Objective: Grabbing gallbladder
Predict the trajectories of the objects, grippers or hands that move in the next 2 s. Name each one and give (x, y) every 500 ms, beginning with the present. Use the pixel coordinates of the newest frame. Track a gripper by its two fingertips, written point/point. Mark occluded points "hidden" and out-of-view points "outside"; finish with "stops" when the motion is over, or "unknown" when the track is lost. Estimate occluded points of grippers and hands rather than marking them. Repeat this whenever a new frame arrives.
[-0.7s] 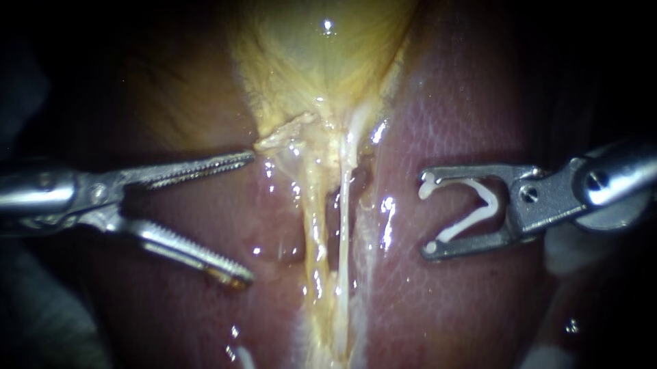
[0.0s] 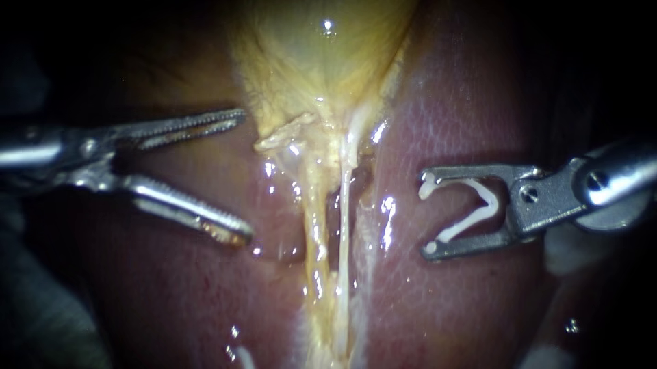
left gripper: (244, 115)/(251, 239) (286, 90)/(300, 178) (297, 107)/(305, 159) (297, 117)/(302, 138) (283, 110)/(280, 126)

